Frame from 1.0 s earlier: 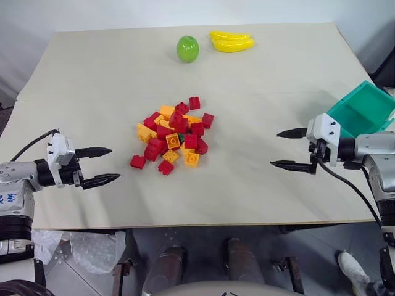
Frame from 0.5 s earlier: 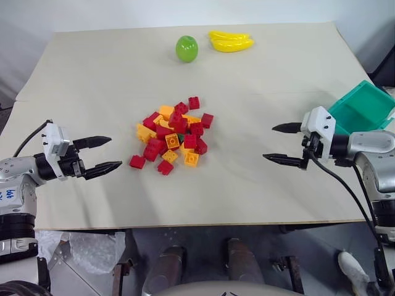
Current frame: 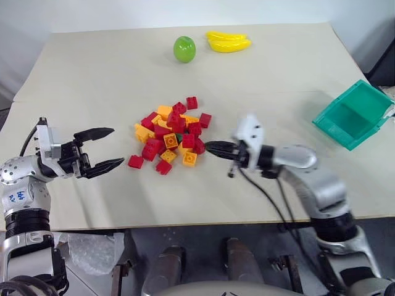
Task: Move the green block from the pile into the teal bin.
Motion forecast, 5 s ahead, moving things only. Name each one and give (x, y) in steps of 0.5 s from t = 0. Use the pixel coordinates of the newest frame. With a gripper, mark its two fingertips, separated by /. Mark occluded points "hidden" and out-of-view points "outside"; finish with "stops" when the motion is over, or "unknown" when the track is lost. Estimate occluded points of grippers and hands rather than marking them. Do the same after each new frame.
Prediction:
green block: (178, 136) hidden (173, 132) (175, 132) (177, 132) (175, 132) (174, 131) (170, 131) (181, 110) (314, 86) (352, 97)
red block: (174, 118) (168, 116) (154, 101) (141, 87) (142, 86) (141, 86) (139, 86) (131, 87) (135, 86) (142, 85) (143, 84)
red block: (188, 141) hidden hidden (214, 137) (222, 135) (220, 134) hidden hidden (217, 134) (222, 134) (223, 134)
yellow block: (189, 159) (187, 160) (184, 160) (184, 162) (185, 165) (184, 165) (183, 165) (178, 165) (180, 165) (185, 164) (186, 164)
long yellow block: (189, 120) (186, 120) hidden (185, 106) (187, 106) (186, 106) (184, 106) (179, 107) (180, 106) (186, 106) (188, 105)
left gripper: (114, 130)/(125, 159) (109, 130)/(120, 161) (112, 137)/(121, 168) (112, 136)/(121, 167) (112, 136)/(121, 167) (108, 136)/(118, 166) (114, 142)/(122, 173) (110, 142)/(120, 174) (122, 138)/(131, 169) (176, 121)/(184, 151) (203, 111)/(211, 141)
right gripper: (204, 145)/(205, 147) (165, 131)/(165, 134) (183, 127)/(183, 129) (204, 127)/(205, 130) (209, 122)/(206, 131) (236, 114)/(226, 141) (175, 125)/(170, 141) (165, 125)/(166, 137) (185, 104)/(181, 118) (319, 82)/(311, 94) (349, 91)/(346, 105)

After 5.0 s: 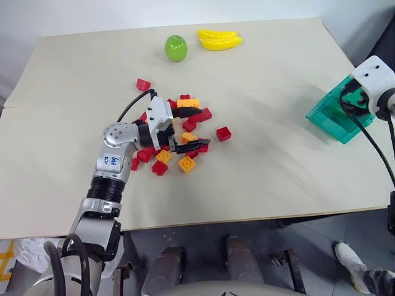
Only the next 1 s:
green block: (352, 97) hidden (351, 113)
left gripper: (203, 111)/(211, 141) (150, 120)/(162, 145) (88, 142)/(106, 162)
right gripper: (349, 91)/(346, 105) (292, 95)/(276, 121) (262, 136)/(254, 160)

